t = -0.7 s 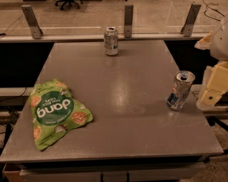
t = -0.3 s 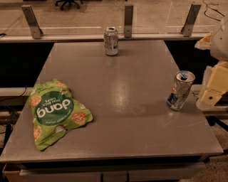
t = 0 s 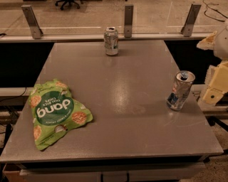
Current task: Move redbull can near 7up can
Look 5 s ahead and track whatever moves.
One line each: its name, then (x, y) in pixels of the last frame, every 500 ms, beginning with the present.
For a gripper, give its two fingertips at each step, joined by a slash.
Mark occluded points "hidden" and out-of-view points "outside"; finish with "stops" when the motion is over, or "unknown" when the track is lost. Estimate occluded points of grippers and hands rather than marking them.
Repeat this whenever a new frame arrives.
silver and blue Red Bull can: (181, 91) (181, 91) (180, 90) (180, 90) (180, 90) (185, 83) (190, 77) (190, 71) (173, 61) (156, 50) (140, 43)
robot gripper: (202, 105)/(198, 46) (200, 105)/(202, 55) (193, 102)/(197, 63) (183, 98)/(188, 70) (173, 94)/(178, 78) (178, 86)/(184, 71) (183, 78)/(189, 64) (182, 71)/(189, 58) (166, 61)/(172, 48) (149, 50)/(155, 38) (133, 43)/(139, 32)

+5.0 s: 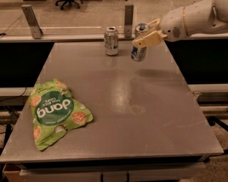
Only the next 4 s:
silver and blue Red Bull can: (140, 43) (131, 44) (121, 44) stops
robot gripper: (133, 43)/(139, 32) (124, 43)/(130, 33) (115, 44)/(120, 34) (114, 43)/(120, 34) (114, 42)/(120, 33) (114, 44)/(122, 31) (115, 50)/(128, 26) (131, 45)/(148, 19) (148, 40)/(168, 12)

